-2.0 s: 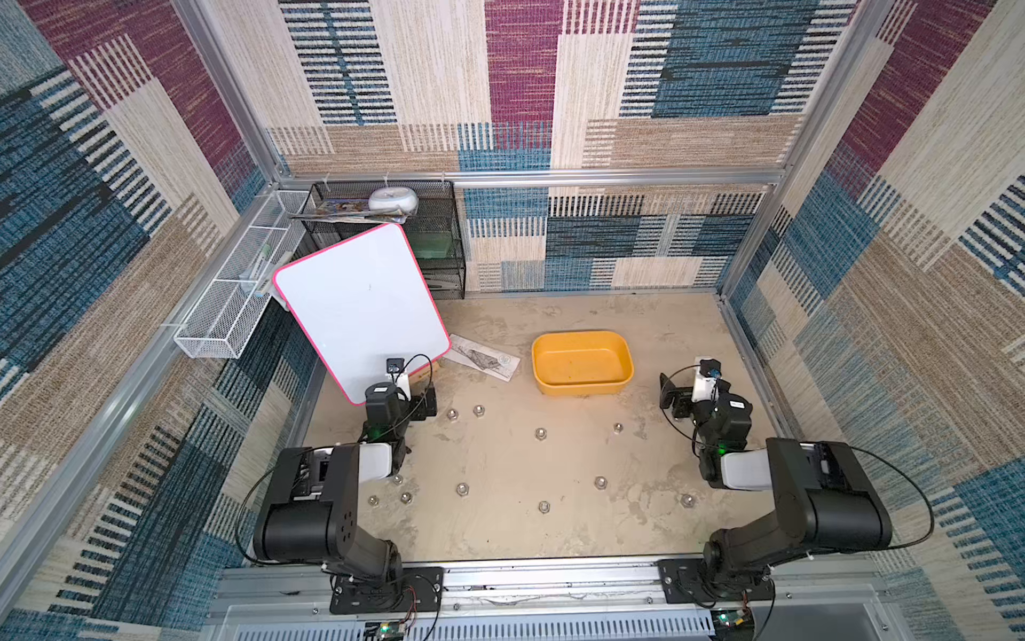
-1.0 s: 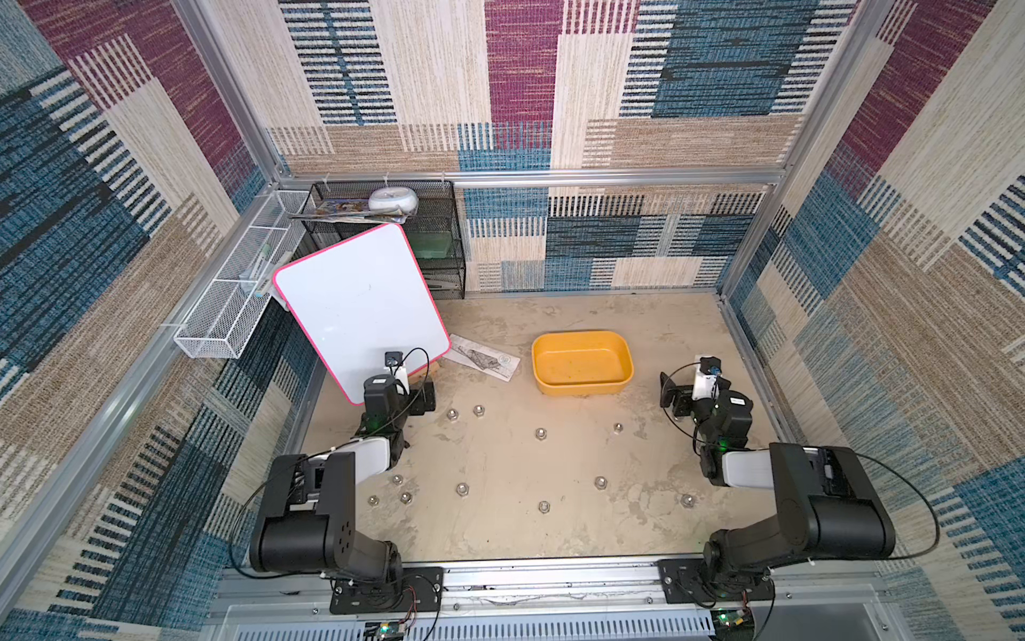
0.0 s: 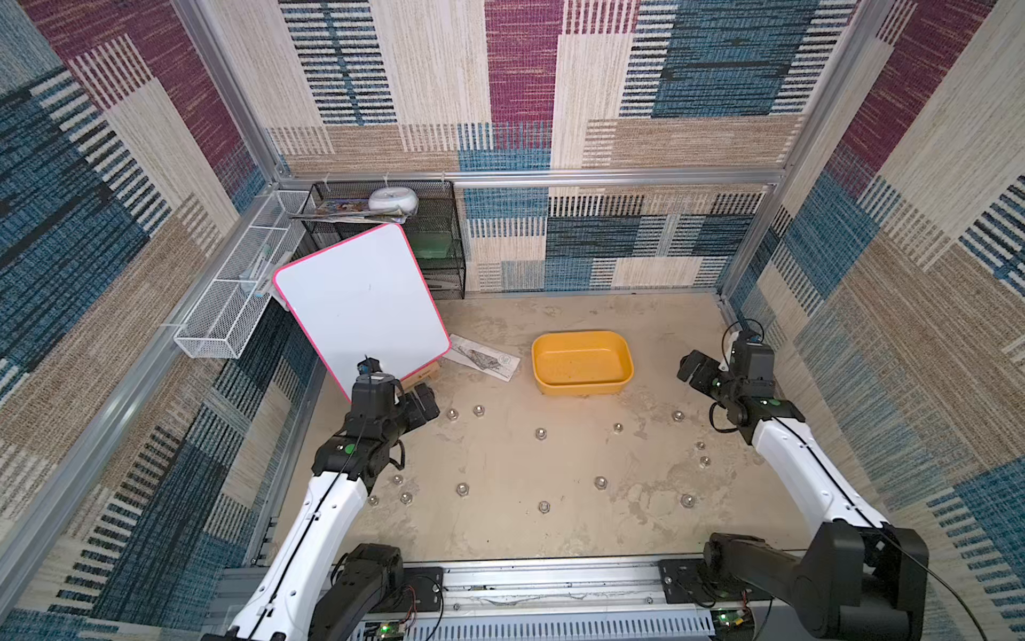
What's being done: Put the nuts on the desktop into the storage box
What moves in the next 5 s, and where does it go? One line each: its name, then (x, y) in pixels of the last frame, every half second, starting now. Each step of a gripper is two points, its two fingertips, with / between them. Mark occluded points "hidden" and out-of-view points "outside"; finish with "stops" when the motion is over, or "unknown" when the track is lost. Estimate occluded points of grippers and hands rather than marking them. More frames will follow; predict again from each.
large silver nut: (677, 417) hidden hidden hidden hidden hidden hidden hidden (604, 354) stops
robot's left gripper: (391, 410)/(431, 392) (435, 408)/(477, 397) (431, 407)/(473, 396) (428, 407)/(471, 396) (428, 407)/(471, 396) (429, 399)/(472, 387) (424, 408)/(467, 395) (419, 413)/(463, 401) (421, 402)/(467, 395) (445, 398)/(487, 393) (462, 400)/(502, 397)
robot's right gripper: (684, 359)/(720, 379) (673, 405)/(694, 414) (670, 415)/(687, 422) (666, 411)/(681, 416) (666, 412)/(676, 415) (651, 375)/(661, 377) (607, 350)/(616, 350) (596, 349)/(605, 349) (599, 336)/(617, 336) (643, 384)/(666, 388) (690, 430)/(711, 440)

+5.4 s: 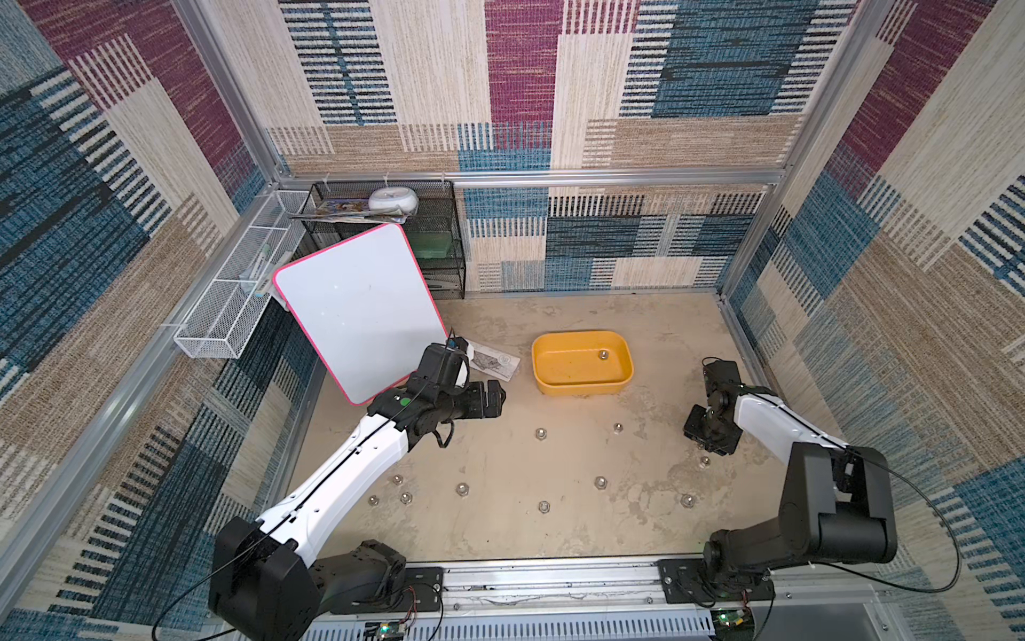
robot's left gripper: (465, 398)/(505, 395) (469, 396)/(509, 394) (483, 427)/(519, 428) (485, 437)/(520, 438) (477, 435)/(514, 435) (472, 422)/(511, 422) (468, 423)/(508, 423) (467, 425)/(507, 425) (478, 428)/(516, 431) (496, 431)/(533, 437) (497, 431)/(534, 438)
robot's right gripper: (692, 437)/(710, 446) (694, 440)/(709, 448) (695, 442)/(704, 446) (694, 431)/(702, 435) (629, 356)/(636, 358) (588, 344)/(594, 344) (583, 349)/(595, 350) (597, 338)/(611, 340) (662, 402)/(677, 408) (692, 445)/(708, 456) (701, 454)/(716, 466)

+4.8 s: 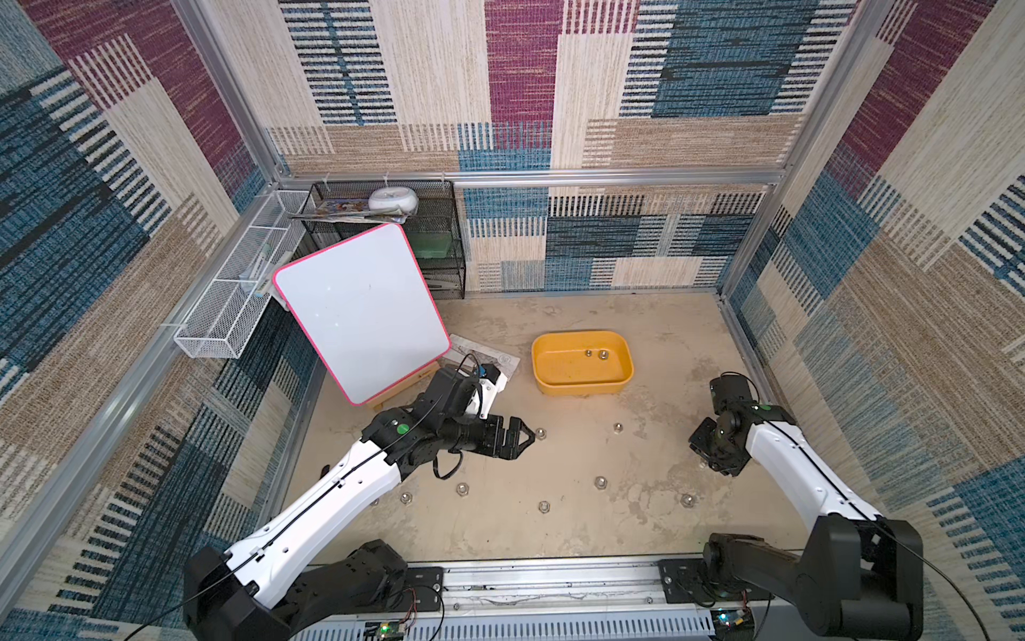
robot's left gripper: (497, 431)/(534, 438) (497, 430)/(535, 437) (498, 429)/(535, 436) (496, 428)/(534, 435) (488, 427)/(526, 434) (475, 432)/(515, 436) (464, 433)/(506, 435) (458, 432)/(501, 433) (464, 433)/(506, 435) (480, 437)/(520, 443) (494, 437)/(532, 446)
robot's right gripper: (699, 451)/(714, 463) (701, 456)/(717, 469) (699, 455)/(713, 468) (701, 459)/(710, 466) (685, 412)/(694, 417) (621, 358)/(630, 360) (580, 347)/(589, 348) (571, 352)/(585, 353) (575, 343)/(590, 344) (614, 382)/(631, 386) (657, 440)/(677, 448)

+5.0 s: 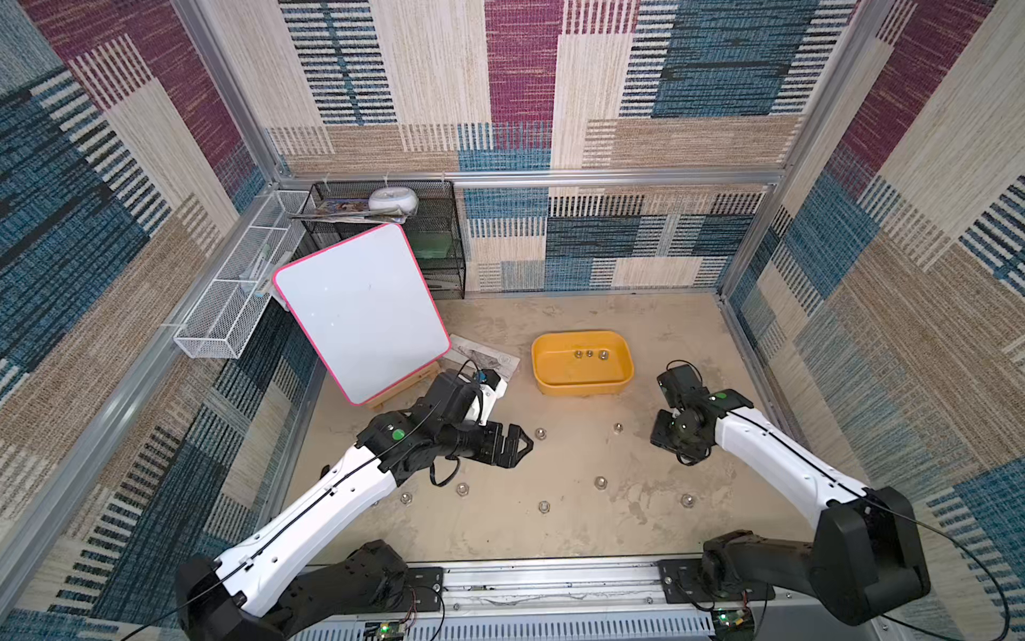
robot's left gripper: (494, 437)/(532, 446) (500, 441)/(538, 451) (499, 440)/(537, 450) (496, 439)/(534, 451) (497, 439)/(535, 452) (497, 439)/(535, 452) (497, 438)/(535, 451) (497, 439)/(534, 451) (482, 428)/(523, 437) (470, 427)/(513, 434) (461, 426)/(505, 431)
robot's right gripper: (657, 440)/(677, 448) (665, 472)/(687, 486) (669, 478)/(692, 498) (674, 483)/(696, 509) (674, 492)/(692, 517) (667, 484)/(683, 503) (675, 487)/(688, 503) (677, 476)/(686, 485) (649, 406)/(659, 412) (585, 355)/(595, 357) (564, 356)/(573, 358)

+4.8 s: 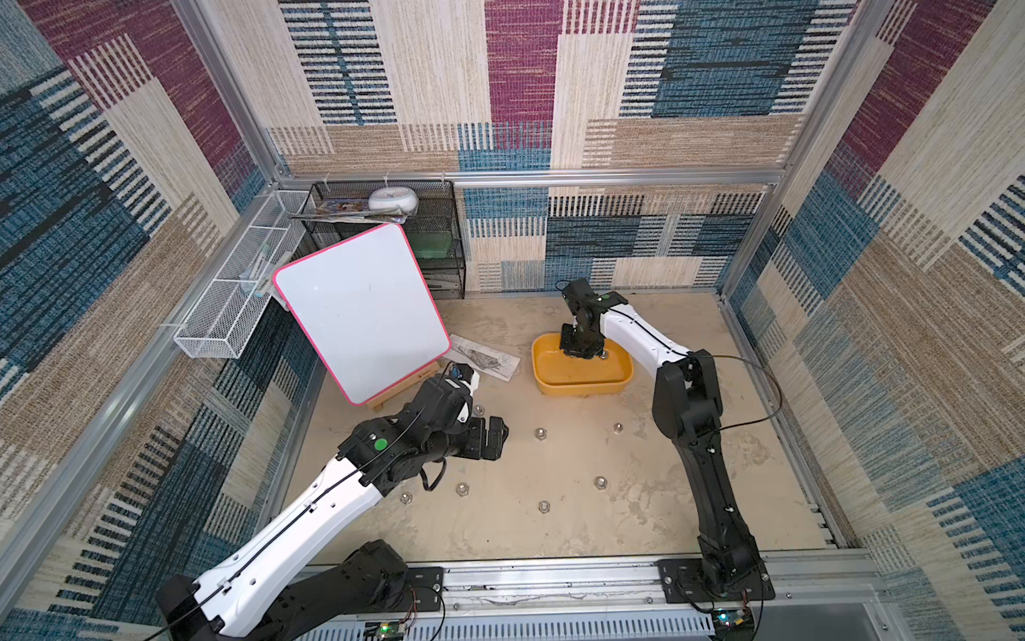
robot's left gripper: (463, 427)/(507, 432) (460, 428)/(505, 432) (465, 429)/(509, 433) (479, 429)/(521, 435) (486, 429)/(527, 435) (484, 429)/(526, 435) (483, 429)/(524, 435) (477, 428)/(519, 434) (470, 416)/(514, 422) (460, 404)/(504, 408) (456, 402)/(501, 405)
robot's right gripper: (567, 353)/(577, 354) (560, 357)/(574, 359) (566, 347)/(582, 350) (600, 378)/(620, 382) (613, 416)/(633, 419) (606, 424)/(625, 426) (603, 428)/(618, 429) (608, 424)/(617, 424) (602, 378)/(611, 378) (595, 360)/(603, 360) (589, 363)/(598, 363)

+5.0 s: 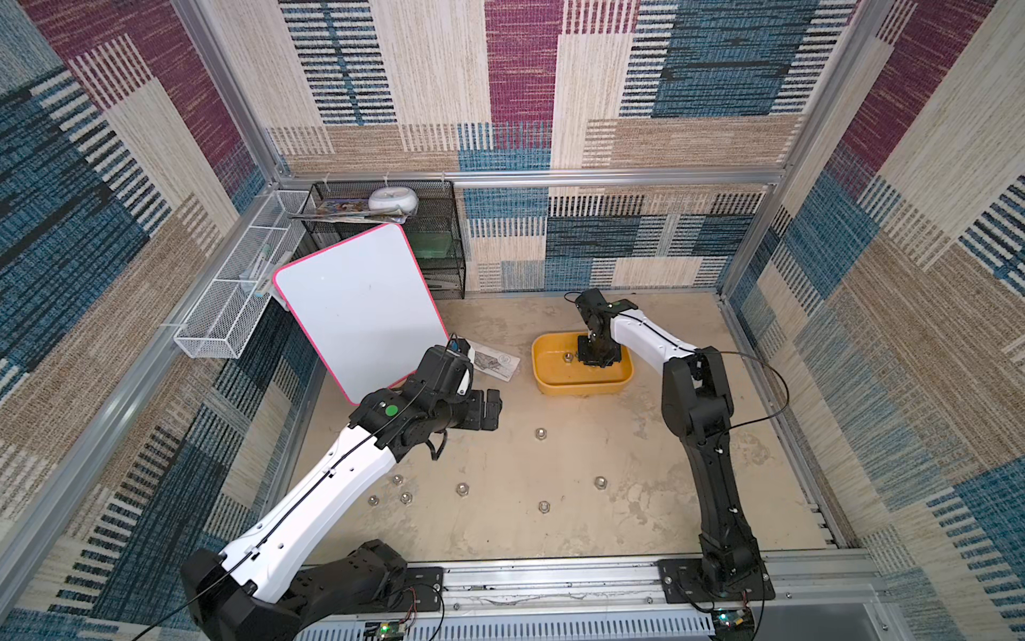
robot's left gripper: (456, 402)/(501, 405) (459, 403)/(503, 407) (468, 409)/(510, 413) (469, 423)/(510, 427) (464, 434)/(505, 437) (464, 434)/(505, 437) (464, 434)/(505, 437) (464, 431)/(505, 434) (459, 419)/(502, 422) (464, 407)/(507, 411) (462, 404)/(505, 407)
robot's right gripper: (589, 363)/(598, 363) (591, 354)/(606, 355) (612, 387)/(630, 389) (602, 446)/(622, 448) (595, 474)/(615, 478) (593, 482)/(612, 487) (591, 478)/(602, 480) (590, 420)/(602, 422) (582, 361)/(593, 362) (574, 353)/(584, 353) (577, 364)/(588, 365)

